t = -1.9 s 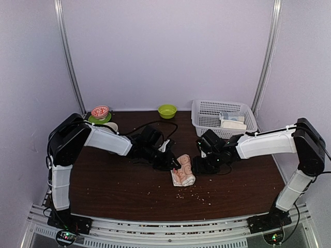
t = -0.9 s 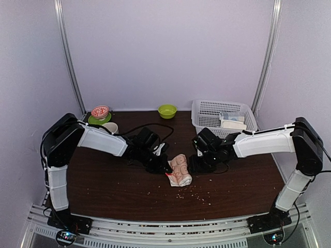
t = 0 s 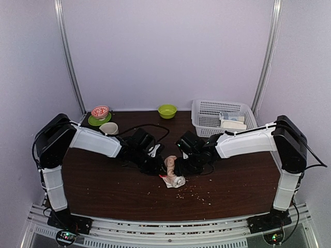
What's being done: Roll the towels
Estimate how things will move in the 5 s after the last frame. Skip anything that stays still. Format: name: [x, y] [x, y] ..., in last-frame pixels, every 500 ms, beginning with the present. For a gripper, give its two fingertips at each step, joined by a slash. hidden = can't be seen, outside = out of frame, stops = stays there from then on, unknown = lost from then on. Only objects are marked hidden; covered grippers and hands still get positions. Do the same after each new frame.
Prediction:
pink bunny-print towel: [173, 173] [171, 172] [170, 172] [170, 173] [167, 172] [166, 172] [163, 173] [162, 173] [158, 174] [153, 175] [151, 175]
robot's left gripper: [165, 174]/[168, 173] [163, 165]/[166, 164] [169, 165]/[172, 164] [173, 162]/[176, 161] [169, 163]/[170, 163] [168, 164]/[168, 164] [164, 166]/[165, 166] [163, 166]/[163, 166] [162, 166]/[162, 166] [161, 167]/[161, 167] [155, 166]/[156, 166]
robot's right gripper: [175, 172]/[186, 172] [173, 172]/[185, 172] [173, 173]/[186, 172] [173, 173]/[186, 172] [171, 171]/[186, 170] [168, 177]/[182, 175] [164, 182]/[179, 178] [165, 169]/[178, 170] [156, 174]/[168, 175] [156, 178]/[159, 179] [151, 178]/[162, 179]

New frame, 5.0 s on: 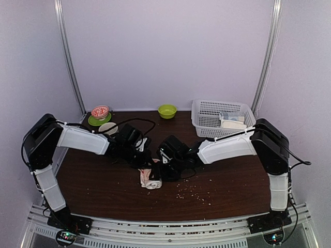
pink bunny-print towel: [151, 175] [151, 175] [152, 176] [150, 176] [183, 157] [225, 131] [238, 124] [246, 120] [248, 120] [249, 119] [246, 117]
white perforated plastic basket: [224, 119] [224, 119] [224, 119] [224, 119] [224, 119] [224, 119] [224, 119] [224, 119] [225, 120] [226, 119] [218, 130]
rolled cream towel: [233, 126] [233, 126] [233, 126] [233, 126] [233, 126] [233, 126] [233, 126] [233, 126] [234, 126] [235, 127] [228, 139]
rolled light blue towel: [232, 117] [232, 117] [232, 117] [232, 117] [232, 117] [232, 117] [232, 117] [232, 117] [232, 117] [235, 116] [228, 127]
robot's left gripper: [155, 166]/[155, 166] [153, 168]/[153, 168] [153, 168]/[153, 168] [153, 169]/[153, 169] [150, 162]/[158, 159] [165, 125]/[180, 120] [185, 111]/[199, 107] [187, 122]/[197, 119] [195, 122]/[200, 119] [196, 124]/[197, 123] [184, 135]/[185, 134]
robot's right gripper: [151, 178]/[162, 179] [155, 177]/[169, 180] [148, 176]/[165, 177] [150, 183]/[158, 182] [169, 180]/[171, 180] [223, 140]/[225, 140] [242, 129]/[244, 129] [246, 125]/[248, 125] [248, 125]/[250, 126] [249, 125]/[251, 125] [247, 123]/[249, 123]

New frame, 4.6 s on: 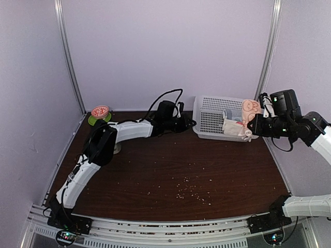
pink bunny-print towel: [250, 119] [245, 116] [230, 130] [219, 143] [209, 156] [199, 169] [196, 178] [201, 180] [201, 181] [201, 173] [196, 171]
white perforated plastic basket: [226, 119] [216, 133] [207, 161] [206, 166] [206, 168] stops
rolled cream towel: [235, 128] [227, 142] [220, 175] [216, 183] [212, 189] [209, 193] [208, 195] [209, 196] [209, 196] stops
rolled light blue towel: [235, 116] [226, 130] [224, 160] [225, 170] [225, 177] [226, 183] [226, 185] [226, 185] [226, 185] [227, 183] [227, 182]
robot's left gripper: [195, 125]/[196, 124] [181, 138]/[182, 137] [164, 163]/[165, 163] [157, 166]/[158, 166] [164, 151]/[165, 152] [166, 147]/[167, 147] [166, 146]/[167, 147] stops
robot's right gripper: [249, 125]/[251, 125] [245, 123]/[247, 123] [232, 135]/[233, 136] [217, 155]/[218, 155] [209, 167]/[210, 166] [202, 173]/[203, 173] [198, 183]/[199, 183] [207, 186]/[209, 186] [210, 187]/[212, 186] [209, 175]/[211, 175] [200, 176]/[201, 176]

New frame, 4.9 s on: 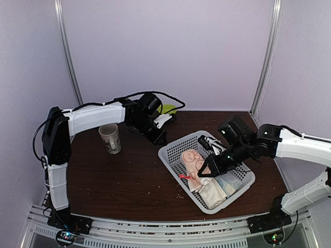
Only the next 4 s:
pink bunny-print towel: [195, 169] [196, 182] [199, 188] [199, 192] [200, 191] [200, 192] [200, 193] [200, 195] [201, 196]
rolled cream towel: [210, 193] [212, 195] [215, 197] stops
robot's left gripper: [165, 144]/[166, 145] [166, 145]/[166, 145] [166, 146]/[166, 146] [166, 147]/[166, 147] [166, 148]/[166, 148] [166, 148]/[166, 148] [166, 148]/[166, 148] [161, 144]/[170, 149] [128, 114]/[146, 115]
robot's right gripper: [200, 174]/[201, 174] [200, 188]/[201, 188] [205, 195]/[207, 194] [202, 203]/[209, 199] [209, 179]/[216, 174] [204, 190]/[205, 189] [200, 203]/[204, 200] [216, 152]/[233, 148] [250, 133]/[270, 141]

